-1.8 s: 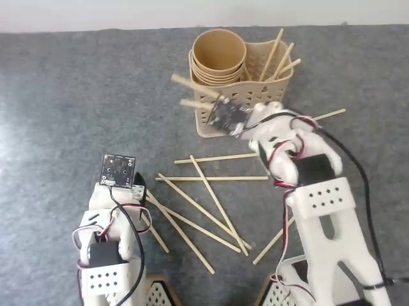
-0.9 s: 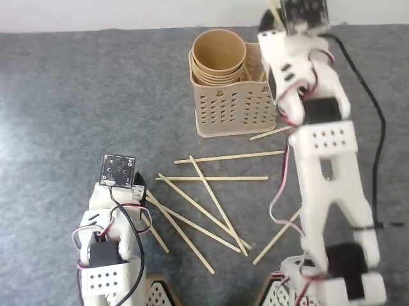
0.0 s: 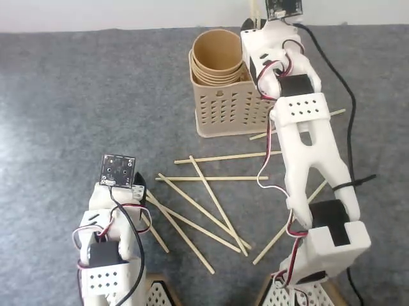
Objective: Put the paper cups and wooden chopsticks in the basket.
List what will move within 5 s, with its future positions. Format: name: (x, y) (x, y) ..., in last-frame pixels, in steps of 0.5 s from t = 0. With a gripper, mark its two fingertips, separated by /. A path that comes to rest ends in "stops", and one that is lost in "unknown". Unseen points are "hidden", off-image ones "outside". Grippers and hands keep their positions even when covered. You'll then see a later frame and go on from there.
wooden chopstick: (257, 42) (265, 62) (271, 75) stops
wooden chopstick: (259, 46) (267, 64) (272, 77) stops
right gripper: (250, 18)/(262, 19) (256, 26)/(274, 26) (270, 40)/(293, 39) (298, 72)/(322, 70) (306, 120)/(328, 119) (314, 168)/(334, 168) (308, 182)/(327, 182) (301, 184)/(319, 185) (297, 185)/(315, 185) stops

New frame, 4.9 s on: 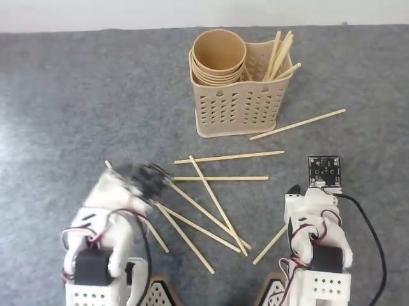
wooden chopstick: (137, 206) (137, 206) (137, 206) (137, 206) (137, 206) (137, 206) (140, 205) (149, 205) (150, 208) (153, 209) (157, 210)
wooden chopstick: (176, 227) (176, 227) (176, 227) (176, 227) (175, 229) (174, 231) (171, 235) (164, 242) (159, 245) (160, 248) (161, 248)
wooden chopstick: (189, 223) (189, 223) (189, 223) (189, 223) (188, 224) (188, 225) (183, 230) (168, 242) (165, 247) (166, 250) (167, 251)
left gripper: (128, 168)/(133, 170) (146, 185)/(150, 189) (139, 188)/(148, 193) (125, 201)/(137, 203) (127, 206)/(145, 205) (128, 210)/(152, 206) (133, 211)/(157, 206) (144, 205)/(154, 204) (146, 207)/(155, 207) (150, 211)/(159, 211) (153, 211)/(160, 212)

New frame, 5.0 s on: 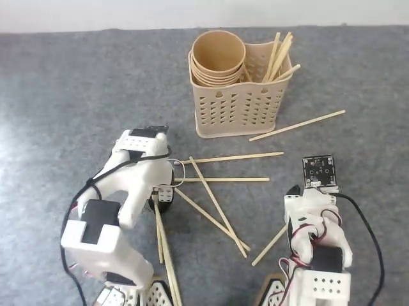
wooden chopstick: (157, 210) (163, 196) (171, 178) (183, 148) (176, 137) (163, 134) (164, 103) (211, 54) (271, 58) (283, 86) (275, 121)
wooden chopstick: (167, 251) (171, 248) (174, 244) (185, 243) stops
stack of brown paper cups: (218, 62) (218, 62) (218, 62) (224, 66) stops
left gripper: (153, 211)/(160, 212) (160, 198)/(166, 199) (168, 182)/(174, 182) (180, 149)/(186, 150) (175, 134)/(181, 135) (164, 124)/(170, 125) (164, 86)/(172, 88) (209, 35)/(217, 37) (268, 51)/(275, 53) (276, 85)/(283, 88) (268, 122)/(275, 125)
right gripper: (297, 185)/(314, 184) (297, 185)/(314, 184) (297, 185)/(314, 184) (297, 185)/(314, 184) (297, 185)/(314, 184) (297, 185)/(314, 184) (297, 185)/(314, 184) (297, 185)/(314, 184) (297, 185)/(314, 184) (299, 185)/(314, 185) (309, 169)/(320, 168)

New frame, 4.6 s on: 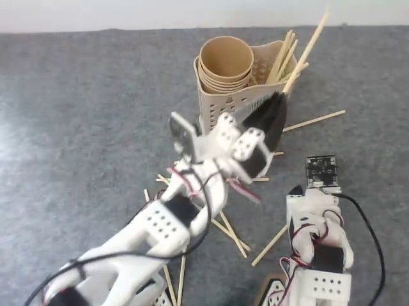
wooden chopstick: (285, 91) (273, 129) (269, 161) (276, 177) (276, 178) (272, 178) (270, 162) (270, 114) (270, 67) (292, 42) (297, 26)
left gripper: (278, 92)/(285, 94) (265, 129)/(272, 132) (262, 160)/(269, 163) (270, 176)/(277, 180) (272, 183)/(279, 187) (270, 184)/(278, 189) (269, 168)/(277, 172) (269, 118)/(277, 120) (268, 69)/(277, 69) (290, 37)/(299, 37) (295, 14)/(304, 15)
right gripper: (299, 185)/(314, 185) (311, 164)/(322, 164) (312, 145)/(319, 144) (300, 135)/(307, 134) (293, 132)/(300, 131) (284, 133)/(290, 131) (281, 142)/(287, 141) (284, 162)/(291, 161) (288, 182)/(295, 181) (285, 181)/(291, 180) (283, 180)/(289, 179)

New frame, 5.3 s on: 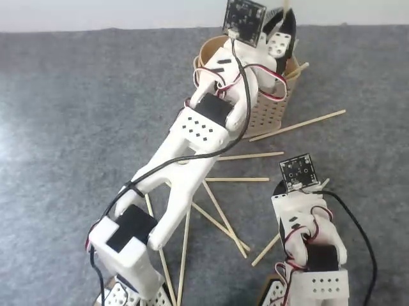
wooden chopstick: (285, 24) (276, 43) (269, 72) hidden (268, 73) stops
left gripper: (282, 8)/(291, 9) (273, 35)/(281, 36) (284, 45)/(300, 49) (263, 84)/(279, 87) (197, 140)/(214, 142) (165, 164)/(184, 165) (139, 186)/(158, 187) (137, 203)/(158, 202) (142, 206)/(175, 204) (142, 211)/(170, 207) (137, 212)/(146, 210)

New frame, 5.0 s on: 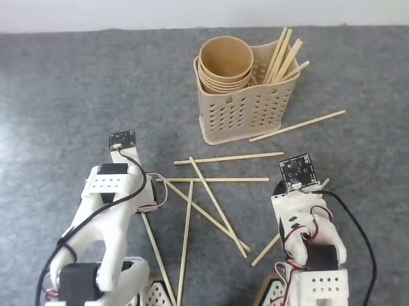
wooden chopstick: (155, 249) (159, 249) (165, 247) stops
left gripper: (137, 212)/(146, 210) (146, 214)/(153, 214) (151, 208)/(158, 207) (160, 192)/(169, 193) (156, 198)/(180, 195) (149, 209)/(175, 205) (146, 213)/(162, 210) (143, 216)/(151, 215) (145, 216)/(154, 215) (146, 216)/(156, 215) (148, 217)/(158, 215)

